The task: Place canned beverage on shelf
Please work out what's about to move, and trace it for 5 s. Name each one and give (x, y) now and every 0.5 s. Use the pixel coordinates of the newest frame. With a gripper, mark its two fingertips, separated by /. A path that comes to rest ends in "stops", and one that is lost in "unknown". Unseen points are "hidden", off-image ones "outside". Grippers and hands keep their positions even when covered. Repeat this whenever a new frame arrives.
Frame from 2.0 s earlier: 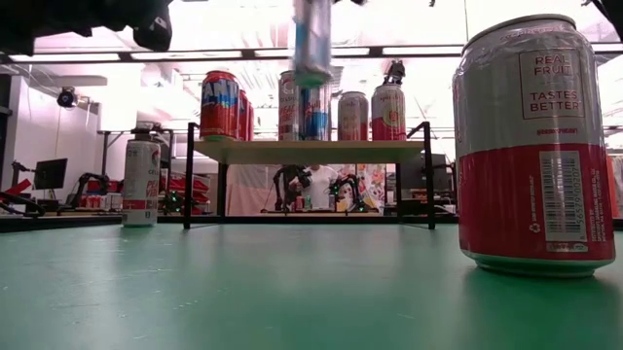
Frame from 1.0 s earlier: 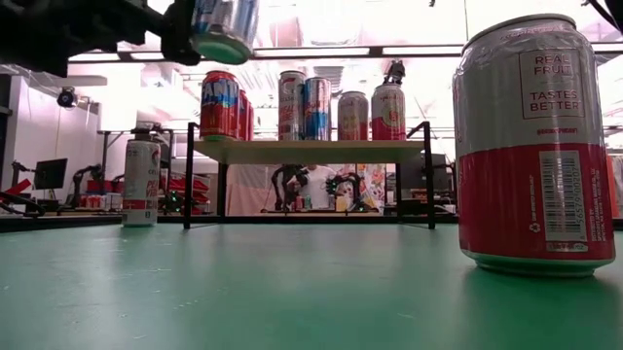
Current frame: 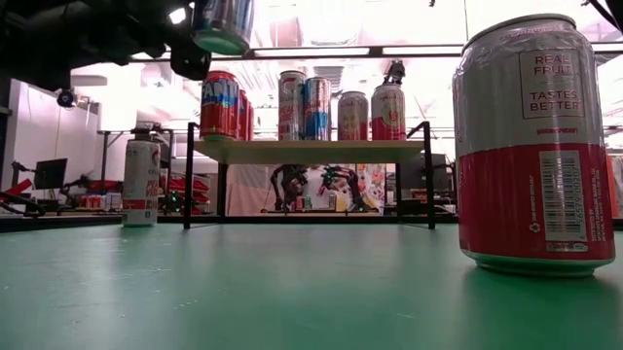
blue and silver Red Bull can: (224, 15) (229, 13) (214, 6) (195, 2) (197, 4) (199, 8) (205, 8) (236, 12) (274, 39) (296, 68) (317, 97)
robot's left gripper: (239, 10)/outside (236, 7)/outside outside outside outside outside outside stops
robot's right gripper: outside outside outside outside outside outside outside outside (263, 23)/(280, 33) (294, 62)/(306, 72) (306, 83)/(320, 90)

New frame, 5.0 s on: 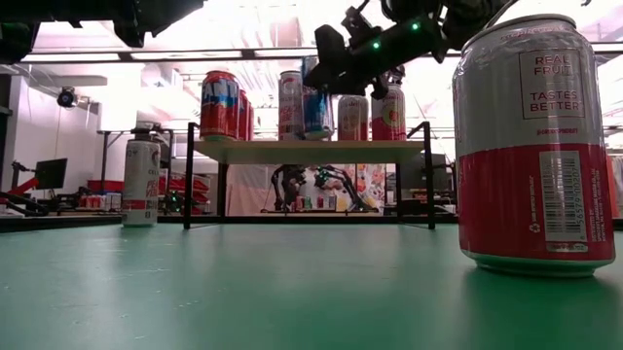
robot's right gripper: (306, 83)/(320, 90) (308, 85)/(322, 93) (305, 95)/(320, 104) (302, 97)/(324, 108) (315, 69)/(335, 83) (314, 11)/(327, 32) (299, 59)/(304, 62) (294, 86)/(294, 86) (301, 92)/(301, 92) (309, 93)/(309, 93) (295, 78)/(295, 78)

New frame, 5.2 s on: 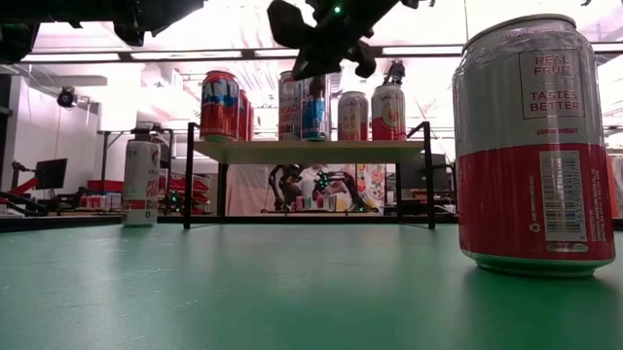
robot's left gripper: (199, 2)/outside (199, 2)/outside (199, 2)/outside (211, 4)/outside outside (266, 27)/(267, 27) (266, 69)/(266, 69) (290, 89)/(290, 89) (296, 96)/(296, 96) (302, 89)/(302, 89) (303, 85)/(303, 85)
robot's right gripper: (294, 78)/(294, 78) (301, 83)/(301, 83) (307, 87)/(307, 87) (310, 38)/(310, 38) (325, 56)/(325, 56) (343, 44)/(343, 44) stops

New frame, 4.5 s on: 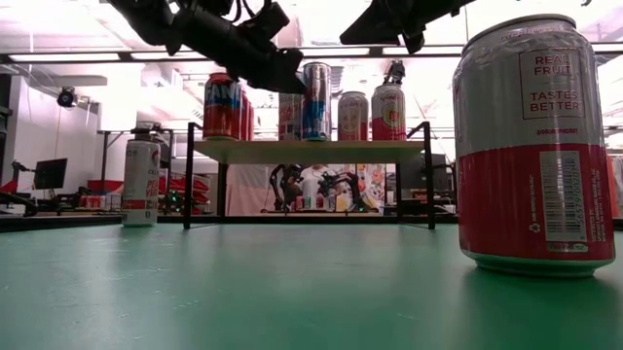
robot's left gripper: (302, 89)/(302, 89) (303, 85)/(303, 85) (304, 82)/(304, 82) (307, 79)/(307, 79) (275, 21)/(275, 21) (206, 23)/(206, 23) (200, 7)/(200, 7) (208, 8)/(208, 8) outside outside outside
robot's right gripper: (341, 41)/(341, 41) (341, 42)/(341, 42) (342, 43)/(342, 43) (342, 43)/(342, 43) (337, 27)/(337, 27) (323, 22)/(323, 22) (353, 19)/(353, 19) outside outside outside outside/(560, 28)

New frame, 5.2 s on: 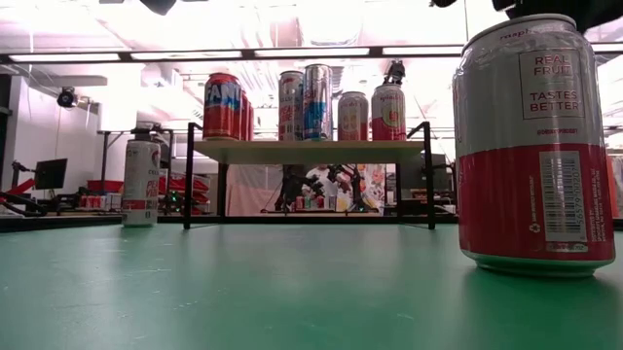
white and red Spindrift can: (533, 148) (446, 159) (408, 167) (403, 168) (393, 170) (378, 172) (377, 173) (377, 161) (377, 146) (379, 120) (384, 76)
robot's left gripper: outside outside outside (262, 48)/(262, 48) (279, 81)/(279, 81) (316, 131)/(316, 131) (332, 147)/(332, 147) (332, 147)/(332, 147) (335, 145)/(335, 145) (316, 80)/(316, 80) outside
robot's right gripper: outside/(552, 49) (446, 36)/(490, 86) (422, 15)/(434, 57) (488, 86)/(484, 107) (417, 137)/(425, 155) (397, 137)/(406, 148) (384, 143)/(394, 152) (377, 140)/(389, 152) (365, 143)/(379, 156) (375, 57)/(381, 84) (377, 21)/(380, 45)

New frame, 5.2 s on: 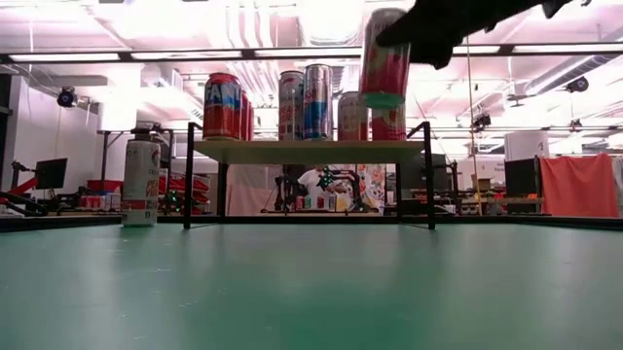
white and red Spindrift can: (386, 58) (394, 88) (398, 101) stops
robot's left gripper: outside outside outside outside outside outside outside outside outside outside (244, 26)/(244, 26)
robot's right gripper: (376, 40)/(379, 57) (382, 79)/(391, 88) (384, 96)/(397, 101) (383, 100)/(398, 104) (383, 99)/(398, 104) (383, 100)/(399, 105) (383, 100)/(401, 107) (382, 88)/(405, 101) (387, 31)/(402, 60) (385, 54)/(393, 59) (379, 64)/(379, 64)

